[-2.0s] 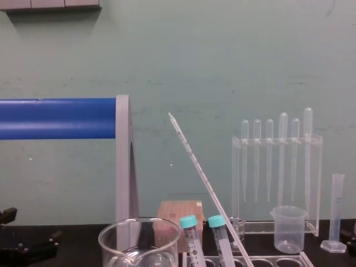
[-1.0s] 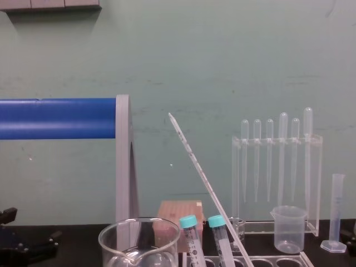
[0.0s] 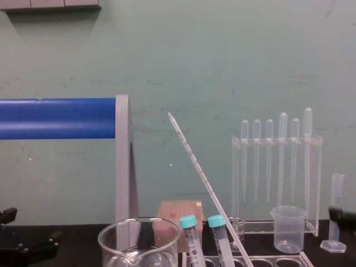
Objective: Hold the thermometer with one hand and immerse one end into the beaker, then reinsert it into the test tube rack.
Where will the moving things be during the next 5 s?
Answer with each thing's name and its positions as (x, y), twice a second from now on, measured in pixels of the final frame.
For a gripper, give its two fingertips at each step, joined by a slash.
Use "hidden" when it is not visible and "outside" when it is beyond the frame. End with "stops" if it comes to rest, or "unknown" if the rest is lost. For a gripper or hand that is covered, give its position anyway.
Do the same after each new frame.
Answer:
glass thermometer: (228, 221) (228, 221) (228, 221) (228, 221) (228, 221) (228, 221) (228, 221) (228, 215) (228, 201) (224, 135) (217, 34)
right gripper: (340, 223)/(330, 213) (258, 181)/(270, 172) (203, 158)/(230, 149) (189, 162)/(216, 152) (176, 166)/(203, 155) (172, 168)/(196, 157) (178, 166)/(192, 160) (185, 156)/(190, 154) (189, 135)/(193, 134) (196, 85)/(201, 84) (206, 14)/(211, 14)

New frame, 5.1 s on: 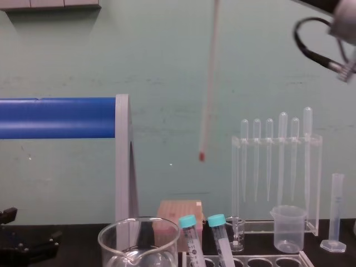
glass thermometer: (216, 13) (133, 70) (124, 140) (125, 173) (126, 188) (126, 187) (126, 187) (127, 189) (130, 189) (131, 188) (131, 186)
right gripper: (208, 0)/(213, 0) (117, 0)/(122, 0) (106, 72)/(111, 72) (104, 112)/(109, 110) (105, 128)/(110, 126) (105, 128)/(110, 125) (105, 128)/(110, 126) (106, 130)/(111, 127) (107, 130)/(112, 127) (107, 127)/(112, 125) (108, 126)/(113, 124)

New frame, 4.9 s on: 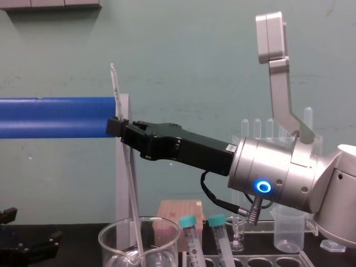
glass thermometer: (131, 186) (131, 186) (131, 188) (130, 189) (130, 189) (130, 190) (130, 184) (151, 106) (211, 36) (267, 112) (263, 154)
right gripper: (108, 126)/(113, 124) (108, 126)/(113, 123) (107, 129)/(112, 126) (107, 129)/(112, 127) (106, 130)/(111, 127) (106, 131)/(111, 129) (106, 123)/(111, 121) (133, 67)/(138, 66) (199, 8)/(204, 8) (251, 34)/(255, 35) (246, 81)/(250, 81)

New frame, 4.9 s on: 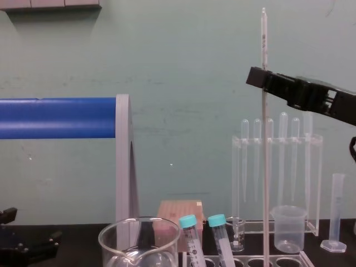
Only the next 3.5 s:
glass thermometer: (265, 149) (255, 173) (249, 197) (246, 207) (233, 219) (230, 221) stops
right gripper: (249, 76)/(253, 76) (235, 104)/(239, 103) (226, 129)/(229, 127) (221, 140)/(227, 138) (213, 141)/(229, 135) (272, 159)/(307, 153) (319, 214)/(355, 205) (319, 215)/(355, 207)

